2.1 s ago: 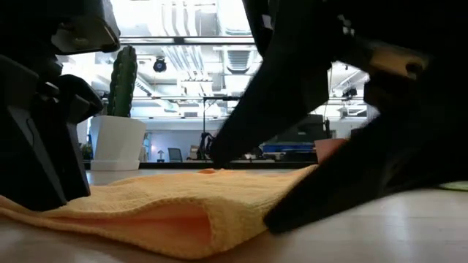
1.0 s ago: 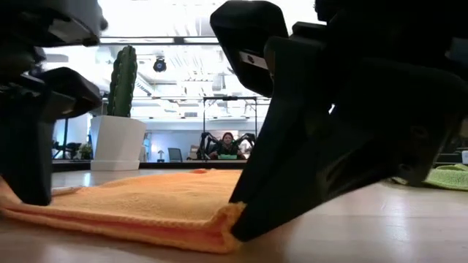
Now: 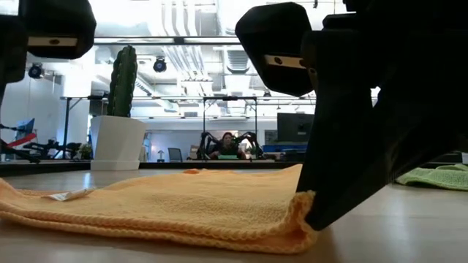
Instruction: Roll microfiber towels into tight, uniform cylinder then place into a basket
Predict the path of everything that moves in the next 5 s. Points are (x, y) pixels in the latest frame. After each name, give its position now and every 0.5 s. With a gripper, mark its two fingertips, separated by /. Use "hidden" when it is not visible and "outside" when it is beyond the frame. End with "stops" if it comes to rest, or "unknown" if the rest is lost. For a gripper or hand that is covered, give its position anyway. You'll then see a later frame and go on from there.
orange microfiber towel: (171, 207) (174, 205) (175, 195) (175, 200) (194, 193) (230, 91) (254, 140) (264, 164) (266, 173) (269, 172) (263, 169)
robot's left gripper: outside (17, 173)/outside (67, 156)/(16, 182) (51, 185)/(5, 209) (27, 162)/(26, 162) outside (173, 34)/(173, 34) (182, 117)/(182, 117) (187, 132)/(187, 132) (198, 134)/(198, 134) (192, 131)/(192, 131)
robot's right gripper: (306, 218)/(306, 218) (308, 193)/(308, 193) (304, 165)/(304, 165) (319, 169)/(319, 169) (344, 169)/(344, 169) outside (393, 89)/(393, 89) (343, 138)/(343, 138) (336, 140)/(336, 140) (326, 138)/(326, 138) (316, 139)/(316, 139)

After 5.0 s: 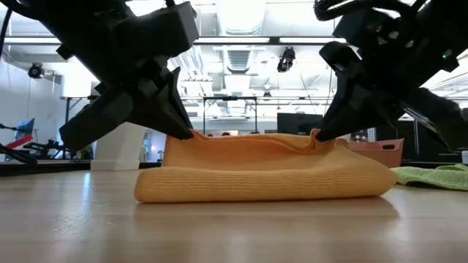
orange microfiber towel: (263, 169) (254, 166) (251, 167) (244, 163) (243, 161) (242, 168) (235, 176) (240, 169) (240, 168) stops
robot's left gripper: (192, 131)/(192, 131) (189, 119)/(189, 119) (184, 133)/(184, 133) (186, 118)/(186, 118) (171, 118)/(171, 118) (166, 134)/(166, 134) (144, 182)/(144, 182) (179, 135)/(179, 135) (176, 136)/(176, 136) (176, 137)/(176, 137) (173, 139)/(173, 139)
robot's right gripper: (316, 139)/(316, 139) (304, 138)/(304, 138) (299, 144)/(299, 144) (300, 150)/(300, 150) (329, 157)/(329, 157) (335, 162)/(335, 162) (347, 177)/(347, 177) (340, 144)/(340, 143) (359, 153)/(342, 145) (363, 163)/(342, 150) (349, 179)/(331, 165)

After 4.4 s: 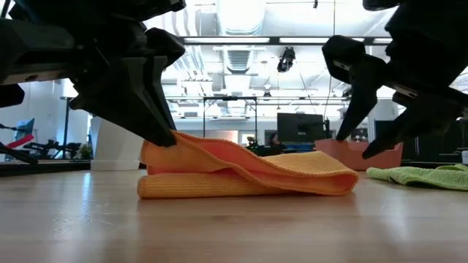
robot's left gripper: (176, 137)/(176, 137) (173, 139)/(173, 139) (174, 139)/(174, 139) (169, 131)/(169, 131) (175, 130)/(175, 130) (177, 128)/(177, 128) (152, 154)/(152, 154) (173, 141)/(173, 141) (189, 131)/(185, 133) (194, 130)/(188, 133) (194, 129)/(188, 132)
robot's right gripper: (362, 158)/(340, 144) (351, 180)/(330, 165) (341, 172)/(339, 171) (308, 109)/(308, 109) (295, 136)/(295, 136) (327, 155)/(327, 155) (342, 164)/(342, 164) (335, 157)/(335, 157) (371, 151)/(362, 151) (373, 160)/(340, 138) (348, 162)/(332, 146)

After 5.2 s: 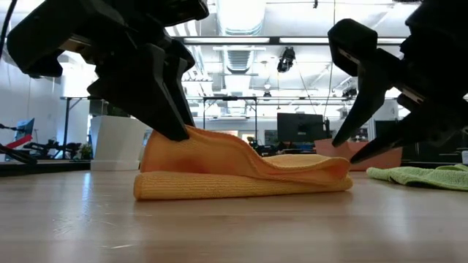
orange microfiber towel: (233, 169) (233, 169) (234, 169) (236, 169) (239, 169) (240, 172) (242, 174) (244, 174) (244, 174) (243, 174) (240, 174)
robot's left gripper: (194, 129)/(188, 132) (194, 129)/(188, 133) (193, 130)/(187, 133) (195, 128)/(189, 131) (190, 131)/(183, 134) (179, 136)/(173, 139) (153, 152)/(152, 152) (156, 123)/(156, 123) (149, 113)/(103, 135) (193, 135)/(149, 170) (196, 165)/(152, 200)
robot's right gripper: (347, 160)/(334, 148) (340, 161)/(325, 148) (336, 160)/(321, 148) (337, 189)/(324, 176) (329, 165)/(328, 164) (310, 133)/(310, 133) (329, 160)/(329, 160) (349, 173)/(334, 164) (370, 177)/(341, 155) (348, 169)/(323, 147) (338, 202)/(311, 179)

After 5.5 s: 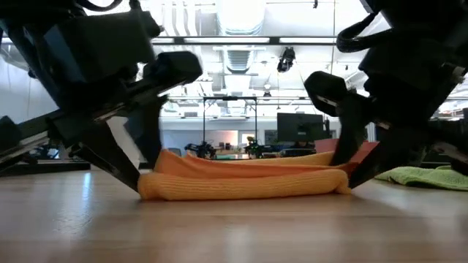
orange microfiber towel: (241, 176) (251, 175) (261, 173) (266, 170) (272, 167) (278, 165) (284, 167) (281, 169) stops
robot's left gripper: (162, 184)/(151, 192) (152, 158)/(152, 158) (202, 27)/(199, 27) (249, 68)/(235, 75) (280, 98)/(277, 111) (277, 118)/(280, 135) (275, 134)/(279, 149) (268, 74)/(269, 81) (268, 97)/(261, 106) (267, 136)/(262, 164) (265, 149)/(262, 164)
robot's right gripper: (347, 195)/(336, 188) (358, 161)/(356, 161) (354, 155)/(353, 156) (360, 154)/(359, 155) (346, 145)/(346, 146) (361, 159)/(360, 160) (367, 166)/(366, 166) (360, 179)/(360, 179) (357, 173)/(356, 173) stops

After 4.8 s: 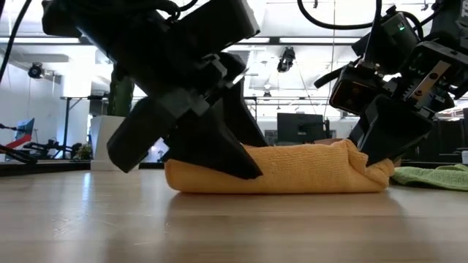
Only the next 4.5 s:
orange microfiber towel: (279, 168) (282, 168) (289, 165) (295, 168) (298, 168) (295, 163) (287, 163) (281, 166) stops
robot's left gripper: (266, 143)/(261, 166) (267, 160)/(267, 160) (281, 151)/(281, 151) (276, 157)/(276, 157) (281, 153)/(281, 153) (280, 142)/(280, 142) (266, 163)/(266, 163) (258, 173)/(258, 173) (256, 174)/(256, 174) (254, 166)/(250, 160)
robot's right gripper: (357, 173)/(356, 174) (361, 172)/(360, 172) (377, 164)/(366, 171) (422, 127)/(369, 155) (384, 101)/(341, 115) (375, 94)/(336, 73) (353, 166)/(320, 129) (324, 190)/(298, 161) (325, 195)/(315, 186) (333, 203)/(329, 201)

